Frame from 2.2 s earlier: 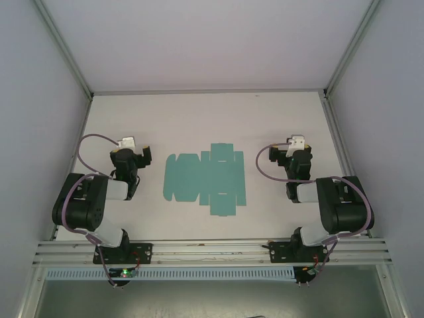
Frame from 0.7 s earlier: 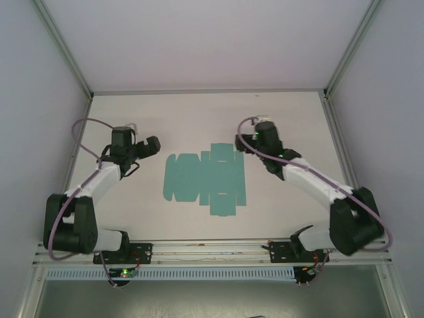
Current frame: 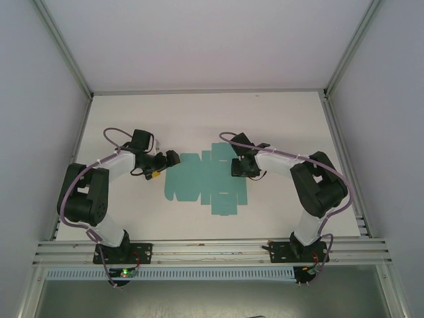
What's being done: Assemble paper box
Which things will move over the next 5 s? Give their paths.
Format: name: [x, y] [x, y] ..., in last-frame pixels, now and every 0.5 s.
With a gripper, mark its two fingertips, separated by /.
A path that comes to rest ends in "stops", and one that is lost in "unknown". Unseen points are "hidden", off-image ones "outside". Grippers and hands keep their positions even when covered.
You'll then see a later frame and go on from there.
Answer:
robot's left gripper: [164, 172]/[180, 163] [171, 172]/[186, 164] [194, 160]/[203, 154] [169, 168]/[185, 161] [163, 174]/[180, 169] [170, 174]/[185, 170] [192, 166]/[203, 161] [180, 166]/[195, 161] [166, 170]/[181, 164] [160, 164]/[177, 159] [163, 165]/[176, 161]

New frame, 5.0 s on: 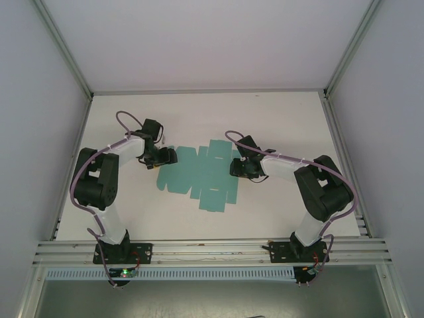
teal paper box blank: [202, 174] [206, 171] [211, 170] [212, 176] [212, 164] [214, 155] [216, 149] [218, 142] [214, 145] [211, 151] [212, 160]
robot's left gripper: [163, 165]/[176, 161] [168, 162]/[178, 156] [194, 154]/[200, 150] [189, 167]/[196, 165] [189, 160]/[189, 160] [189, 151]/[189, 151] [186, 152]/[186, 152] [185, 148]/[186, 148] [187, 150]/[187, 150] [175, 168]/[181, 166] [162, 159]/[183, 152]
robot's right gripper: [232, 171]/[240, 172] [232, 171]/[239, 173] [233, 171]/[239, 172] [232, 171]/[239, 172] [234, 169]/[244, 171] [247, 152]/[256, 151] [252, 154]/[257, 152] [255, 151]/[255, 151] [247, 151]/[248, 150] [243, 144]/[243, 144] [235, 147]/[235, 146]

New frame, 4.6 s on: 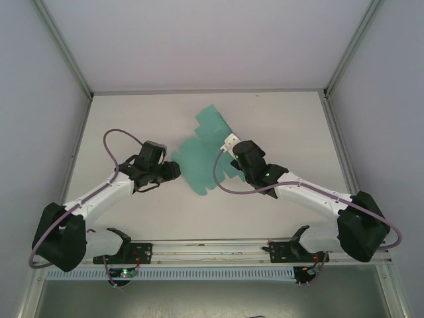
teal paper box blank: [210, 152] [213, 162] [215, 169] [218, 169] [217, 171] [216, 172] [216, 172] [217, 168] stops
robot's left gripper: [171, 173]/[180, 170] [166, 145]/[187, 139] [192, 134]/[211, 128] [198, 145]/[211, 141] [205, 148]/[211, 145] [210, 145]/[211, 144] [173, 139]/[191, 133] [173, 154]/[184, 150] [193, 158]/[200, 160] [201, 156]/[204, 158] [206, 157]/[207, 157]
robot's right gripper: [242, 145]/[242, 145] [232, 146]/[232, 146] [225, 145]/[225, 145] [226, 144]/[226, 144] [224, 146]/[224, 146] [226, 149]/[226, 148] [236, 144]/[236, 144] [238, 144]/[239, 143] [240, 143]/[241, 143] stops

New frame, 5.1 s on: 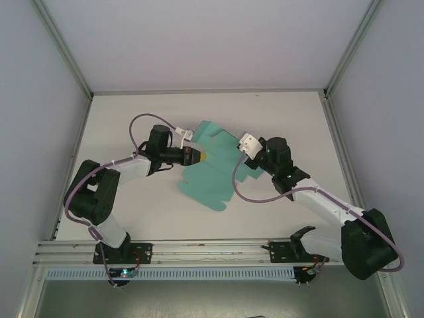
teal paper box blank: [217, 165] [211, 166] [212, 167] [219, 168] [221, 168] [221, 168] [224, 170] [224, 172] [222, 174] stops
robot's left gripper: [206, 157]/[206, 157] [201, 152]/[202, 151] [187, 158]/[203, 155] [159, 161]/[179, 156] [164, 143]/[184, 140] [185, 138]/[194, 141] [193, 150]/[193, 150] [203, 156]/[203, 156] [199, 158]/[210, 159] [162, 143]/[182, 138] [176, 154]/[185, 153]
robot's right gripper: [241, 143]/[241, 143] [228, 154]/[228, 153] [229, 150]/[229, 150] [230, 146]/[230, 146] [228, 148]/[228, 148] [228, 147]/[228, 146] [228, 146]/[228, 146] [228, 148]/[228, 148] [227, 152]/[227, 152] stops

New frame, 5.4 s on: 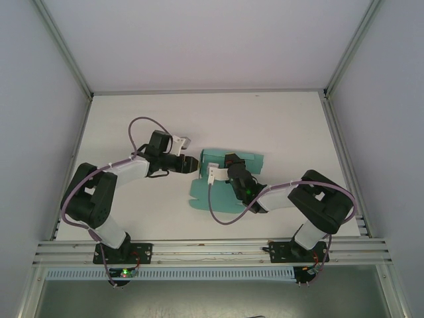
robot's left gripper: [194, 164]/[201, 166] [198, 168]/[206, 172] [199, 166]/[209, 173] [203, 167]/[212, 175] [206, 163]/[209, 166] [204, 164]/[208, 167] [199, 164]/[206, 170] [176, 153]/[189, 157] [167, 152]/[180, 153] [155, 137]/[169, 136] [188, 161]/[196, 164]
robot's right gripper: [227, 155]/[227, 155] [226, 158]/[226, 158] [227, 160]/[227, 160] [227, 162]/[227, 162] [227, 163]/[227, 162] [227, 163]/[227, 162] [227, 165]/[227, 165] [224, 152]/[224, 151] [220, 156]/[220, 155] [219, 160]/[219, 160] [220, 160]/[220, 160]

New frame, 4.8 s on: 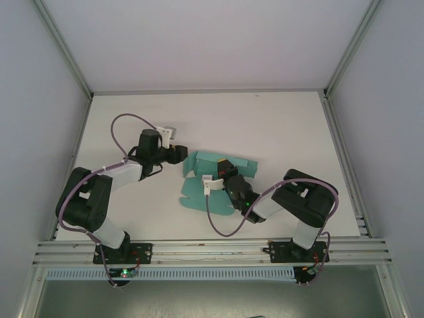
robot's left gripper: [179, 147]/[189, 150] [192, 165]/[200, 169] [200, 167]/[208, 174] [199, 164]/[202, 167] [200, 159]/[201, 160] [199, 157]/[203, 159] [204, 150]/[205, 151] [202, 151]/[203, 151] [201, 151]/[202, 152] [201, 151]/[202, 152] [201, 149]/[206, 151]
robot's right gripper: [220, 160]/[220, 160] [220, 161]/[220, 161] [220, 164]/[220, 164] [218, 164]/[218, 163] [217, 162]/[217, 162] [218, 161]/[218, 161] [218, 161]/[218, 160] [217, 160]/[217, 160] [229, 161]/[231, 156] [232, 156]/[232, 155] [233, 157]/[233, 156]

